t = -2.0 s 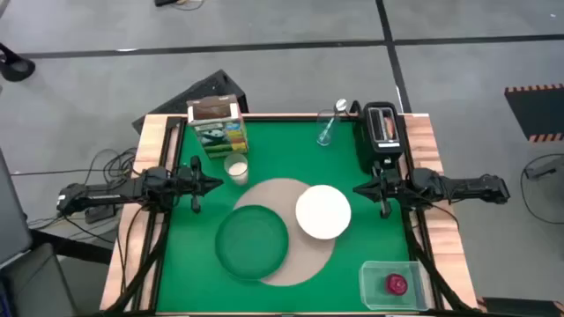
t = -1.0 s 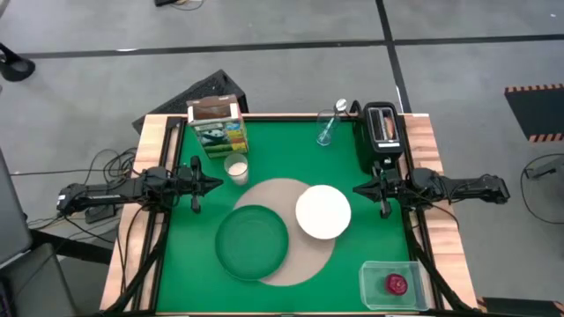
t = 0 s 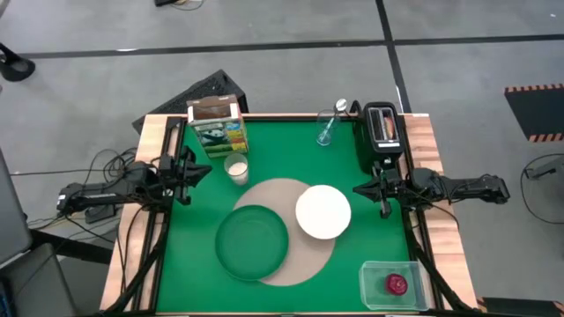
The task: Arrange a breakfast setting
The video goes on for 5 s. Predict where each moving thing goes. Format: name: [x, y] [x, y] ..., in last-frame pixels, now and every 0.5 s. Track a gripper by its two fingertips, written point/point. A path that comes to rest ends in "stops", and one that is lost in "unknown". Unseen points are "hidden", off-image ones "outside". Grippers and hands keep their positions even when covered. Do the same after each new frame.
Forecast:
colourful cereal box: [218, 126] [218, 126] [218, 126] [218, 126] [218, 126] [218, 126] [218, 126] [217, 125] [218, 122] [220, 116] [223, 111]
robot's left gripper: [213, 168]/[213, 168] [198, 151]/[199, 152] [198, 124]/[206, 136] [197, 109]/[210, 125] [213, 114]/[223, 131] [214, 114]/[222, 130] [215, 118]/[222, 133] [220, 125]/[221, 129] [219, 125]/[219, 125] [215, 122]/[215, 122] [216, 117]/[216, 117]

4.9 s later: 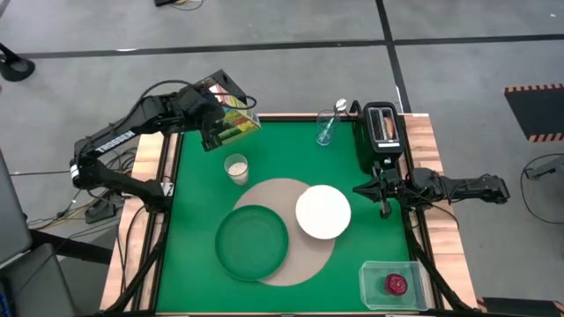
colourful cereal box: [222, 112] [228, 109] [233, 109] [240, 112] [248, 117] [257, 122] [271, 131] [275, 133] [277, 136] [277, 139] [278, 141]
robot's left gripper: [215, 118]/[215, 118] [218, 116]/[218, 116] [223, 115]/[223, 115] [224, 116]/[224, 116] [228, 116]/[228, 116] [240, 124]/[240, 124] [250, 133]/[250, 133] [253, 137]/[253, 137] stops
robot's right gripper: [353, 191]/[353, 189] [355, 188]/[354, 186] [355, 179]/[355, 175] [356, 170]/[359, 156] [356, 166]/[361, 152] [352, 165]/[360, 147] [351, 163]/[357, 143] [343, 165]/[349, 144] [326, 166]/[330, 144] [309, 166]/[311, 145] [307, 175]/[307, 153]

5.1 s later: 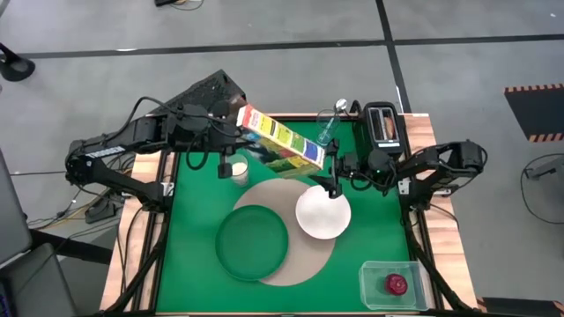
colourful cereal box: [278, 141] [278, 139] [279, 139] [280, 140] [287, 141] [315, 145] [349, 145] [370, 150] [395, 162] [397, 177] [393, 184]
robot's left gripper: [254, 140]/[254, 140] [255, 139]/[255, 139] [257, 142]/[257, 142] [258, 145]/[258, 145] [258, 139]/[258, 149] [257, 138]/[259, 151] [257, 146]/[258, 159] [266, 156]/[269, 168] [275, 166]/[278, 177] [281, 167]/[284, 179] [280, 165]/[284, 176]
robot's right gripper: [308, 176]/[307, 154] [302, 173]/[302, 151] [297, 164]/[298, 143] [297, 161]/[298, 145] [308, 161]/[309, 144] [340, 163]/[340, 146] [375, 168]/[374, 152] [397, 171]/[395, 154] [424, 179]/[419, 162] [429, 189]/[423, 173] [428, 194]/[422, 179]

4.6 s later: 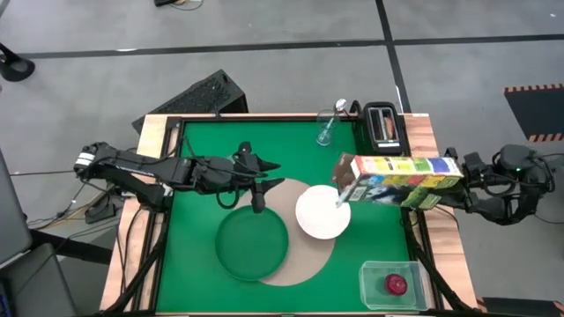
colourful cereal box: [397, 180] [392, 185] [387, 189] [381, 192] [376, 192] [374, 190] [373, 189] [373, 189] [374, 190] [376, 188] [371, 189]
robot's right gripper: [429, 191]/[423, 175] [426, 195]/[420, 179] [417, 199]/[413, 184] [412, 199]/[407, 184] [405, 198]/[401, 183] [405, 195]/[402, 180] [404, 194]/[401, 179] [405, 194]/[401, 179] [405, 195]/[402, 180] [407, 193]/[404, 178] [401, 194]/[398, 179]

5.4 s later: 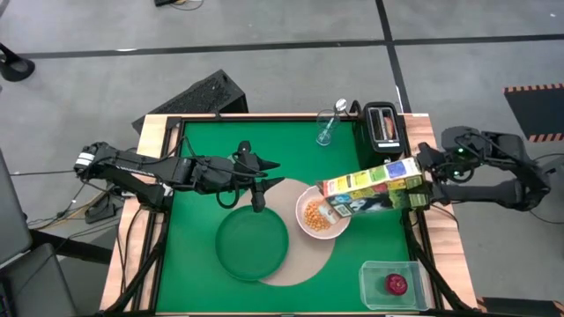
colourful cereal box: [373, 188] [376, 184] [382, 184] [380, 186] [386, 179] [377, 160] [363, 144] [345, 137] [336, 134] [327, 132] [317, 133]
robot's left gripper: [280, 166]/[284, 177] [280, 166]/[284, 177] [280, 165]/[284, 177] [280, 165]/[284, 177] [280, 165]/[284, 176] [279, 162]/[283, 174] [282, 157]/[286, 169] [283, 150]/[289, 169] [288, 147]/[296, 175] [296, 140]/[304, 169] [297, 137]/[306, 166]
robot's right gripper: [404, 193]/[401, 177] [408, 189]/[404, 174] [413, 190]/[409, 176] [412, 191]/[408, 179] [418, 187]/[412, 174] [407, 175]/[400, 161] [392, 167]/[386, 152] [372, 162]/[367, 147] [364, 159]/[360, 144] [357, 160]/[352, 145] [347, 161]/[342, 146]

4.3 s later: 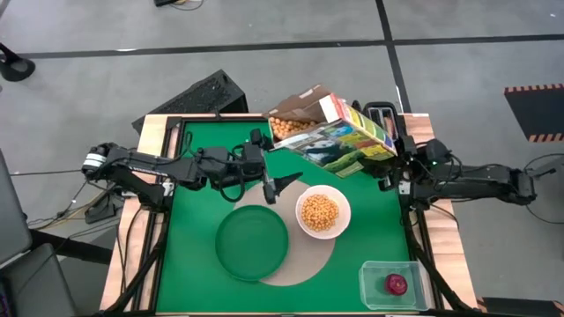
colourful cereal box: [330, 132] [321, 133] [311, 134] [301, 135] [303, 135] [296, 136] [289, 135] [278, 124] [268, 115] [259, 111] [242, 106]
robot's left gripper: [294, 143]/[303, 172] [298, 139]/[306, 168] [296, 133]/[306, 162] [297, 139]/[302, 154] [298, 141]/[303, 153] [291, 140]/[295, 153] [281, 139]/[285, 151] [276, 140]/[280, 152] [261, 126]/[267, 138] [256, 126]/[260, 132] [230, 108]/[235, 113]
robot's right gripper: [360, 158]/[355, 142] [352, 161]/[347, 146] [338, 163]/[333, 148] [329, 163]/[324, 148] [329, 166]/[322, 147] [335, 164]/[329, 144] [339, 166]/[334, 146] [340, 153]/[338, 134] [348, 161]/[342, 141] [348, 161]/[342, 141] [344, 167]/[339, 148]

